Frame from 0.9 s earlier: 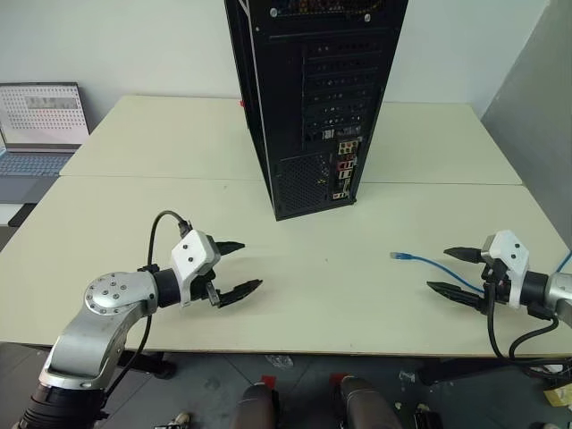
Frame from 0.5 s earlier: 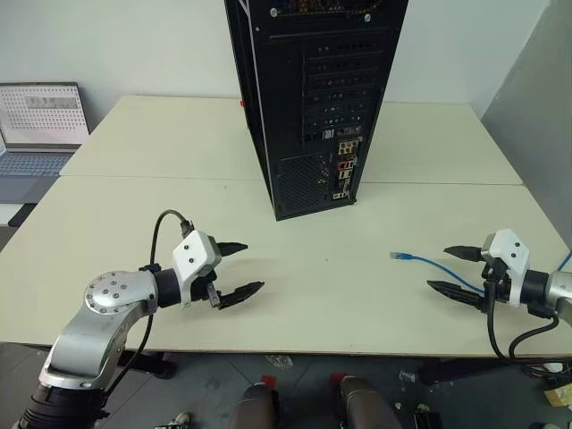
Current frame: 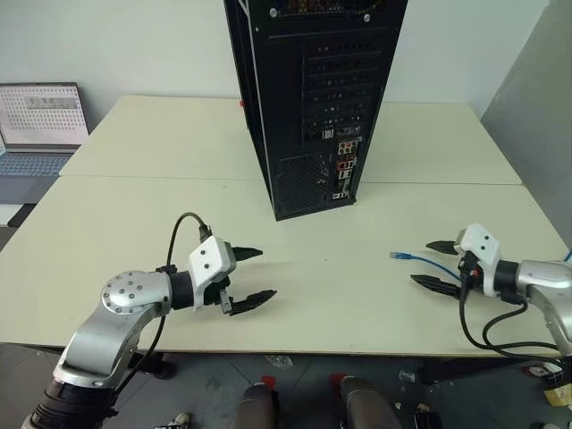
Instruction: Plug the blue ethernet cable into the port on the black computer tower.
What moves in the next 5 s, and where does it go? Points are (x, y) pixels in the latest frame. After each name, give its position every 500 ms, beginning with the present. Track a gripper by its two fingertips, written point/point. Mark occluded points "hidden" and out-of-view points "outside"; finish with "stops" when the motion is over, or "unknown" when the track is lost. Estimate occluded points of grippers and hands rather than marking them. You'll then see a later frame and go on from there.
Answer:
blue ethernet cable: (491, 278) (491, 278) (480, 277) (439, 280) (423, 284) (421, 284) (421, 283) (419, 279) (417, 277) stops
left gripper: (263, 253)/(277, 291) (273, 258)/(285, 298) (284, 259)/(294, 300) (303, 253)/(311, 293) (312, 261)/(315, 283) (313, 266)/(314, 277) (314, 264)/(314, 273) (315, 254)/(313, 263) (315, 248)/(312, 256) (313, 247)/(312, 258) (294, 228)/(310, 253)
right gripper: (425, 245)/(410, 276) (421, 255)/(412, 276) (403, 261)/(402, 267) (354, 266)/(354, 270) (337, 271)/(337, 275) (335, 269)/(334, 278) (337, 258)/(334, 275) (330, 250)/(324, 269) (321, 250)/(317, 260) (318, 251)/(316, 255) (332, 230)/(330, 234)

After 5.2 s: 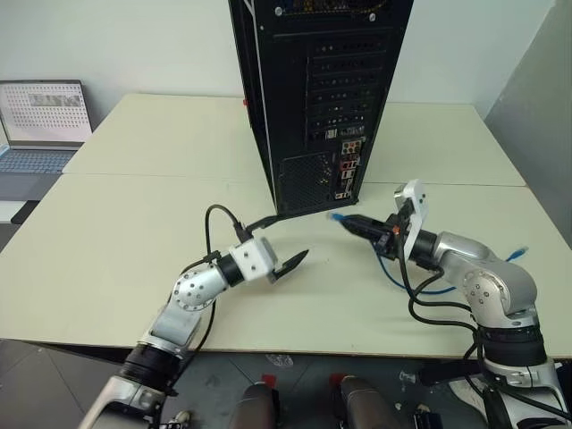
blue ethernet cable: (417, 272) (419, 262) (419, 253) (417, 250) (416, 250) (415, 250) (415, 250) (414, 250) (413, 249) (410, 248) (405, 246)
left gripper: (282, 216)/(309, 249) (279, 197)/(312, 227) (275, 186)/(312, 214) (274, 182)/(312, 209) stops
right gripper: (342, 216)/(340, 221) (352, 193)/(348, 197) (352, 180)/(348, 183) (350, 172)/(345, 175) (348, 174)/(344, 177) (347, 176)/(343, 178) (349, 175)/(344, 178) (349, 173)/(345, 176) (349, 171)/(345, 174) (347, 169)/(343, 172) (343, 170)/(337, 173)

